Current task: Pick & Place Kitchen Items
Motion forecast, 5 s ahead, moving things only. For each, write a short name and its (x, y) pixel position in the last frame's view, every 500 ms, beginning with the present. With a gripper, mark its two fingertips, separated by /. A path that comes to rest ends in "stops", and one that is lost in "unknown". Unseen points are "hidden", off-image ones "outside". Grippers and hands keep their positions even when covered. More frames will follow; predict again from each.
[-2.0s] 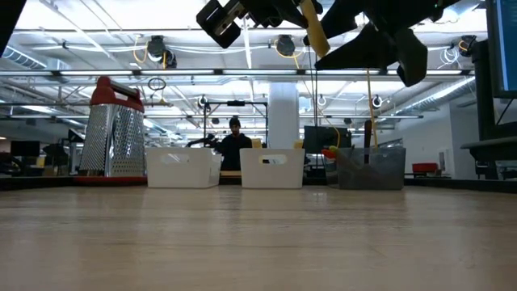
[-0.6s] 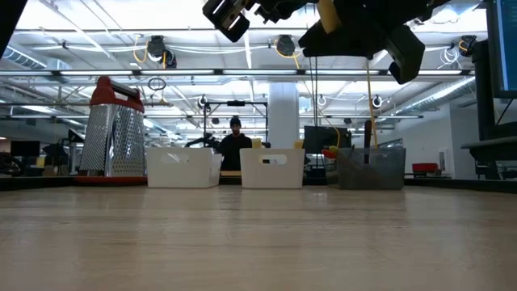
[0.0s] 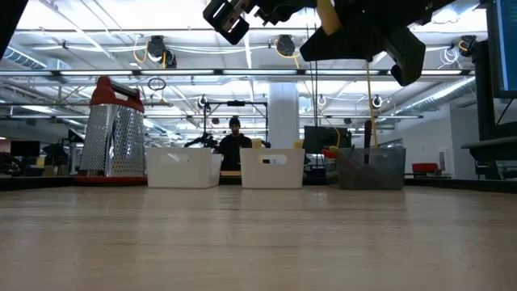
yellow-handled knife: (321, 2) (314, 6) (292, 42) (281, 69) (281, 84) (292, 97) (292, 90) (292, 114) (281, 120) (273, 135) (269, 142)
robot's left gripper: (314, 4)/outside (306, 27)/(323, 7) (280, 55)/(305, 27) (253, 54)/(274, 37) (243, 60)/(263, 49) (174, 37)/(188, 27) (146, 64)/(156, 50) (150, 75)/(155, 61) (154, 74)/(156, 63) stops
robot's right gripper: (302, 58)/(300, 55) (307, 68)/(306, 66) (316, 98)/(315, 96) (320, 120)/(319, 119) (323, 122)/(323, 121) (329, 130)/(329, 130) (295, 101)/(296, 102) (297, 123)/(299, 125) (274, 91)/(275, 92) (255, 112)/(256, 113) (255, 116)/(257, 118)

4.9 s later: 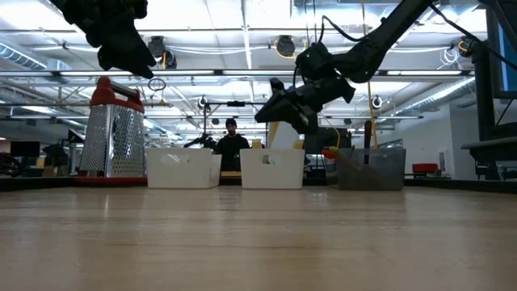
yellow-handled knife: (269, 142) (267, 142) (273, 150) (280, 158) stops
robot's left gripper: (154, 77)/(156, 65) (154, 77)/(156, 65) (154, 77)/(156, 65) (154, 78)/(159, 65) (159, 33)/(151, 7) (140, 10)/outside (129, 30)/(115, 3) (115, 39)/(102, 17) (125, 60)/(109, 39) (124, 73)/(108, 53) (124, 75)/(109, 55)
robot's right gripper: (255, 116)/(256, 118) (253, 110)/(255, 114) (245, 96)/(246, 100) (241, 57)/(241, 58) (279, 47)/(279, 47) (343, 41)/(343, 41) (382, 48)/(382, 48) (396, 56)/(396, 56) (396, 78)/(396, 78) (393, 85)/(393, 85) (394, 93)/(394, 93)

